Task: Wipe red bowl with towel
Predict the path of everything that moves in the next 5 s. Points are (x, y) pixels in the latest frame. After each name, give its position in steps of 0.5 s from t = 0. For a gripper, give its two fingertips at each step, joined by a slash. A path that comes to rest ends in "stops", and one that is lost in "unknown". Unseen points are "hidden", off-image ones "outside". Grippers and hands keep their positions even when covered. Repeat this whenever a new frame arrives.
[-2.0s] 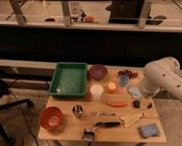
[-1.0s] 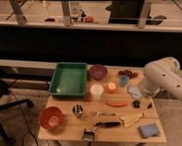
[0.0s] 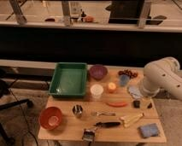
robot's right gripper: (142, 107)/(137, 86) (142, 107)/(137, 86) (142, 107)/(137, 86) (142, 107)/(137, 86) (142, 107)/(137, 86) (142, 107)/(137, 86) (142, 107)/(137, 86) (142, 107)/(137, 86) (139, 106)/(135, 86) (137, 105)/(134, 86) (136, 103)/(134, 85)

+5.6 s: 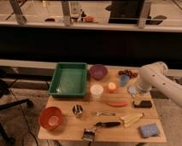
robot's right gripper: (136, 102)/(134, 84) (137, 101)/(135, 84) (139, 103)/(137, 86) (139, 103)/(138, 87) (141, 99)/(140, 82) (142, 95)/(142, 79) (141, 95)/(141, 79) (141, 98)/(141, 83) (140, 97)/(141, 81) (139, 97)/(140, 81) (138, 96)/(139, 80)

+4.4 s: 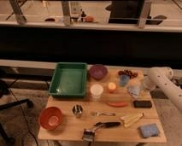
robot's right gripper: (139, 97)/(140, 81) (138, 96)/(139, 81) (137, 96)/(137, 81) (136, 97)/(136, 82) (135, 97)/(135, 83) (136, 97)/(136, 84) (136, 97)/(136, 85) (136, 94)/(136, 88) (137, 91)/(137, 90) (137, 91)/(137, 90) (138, 90)/(138, 89)

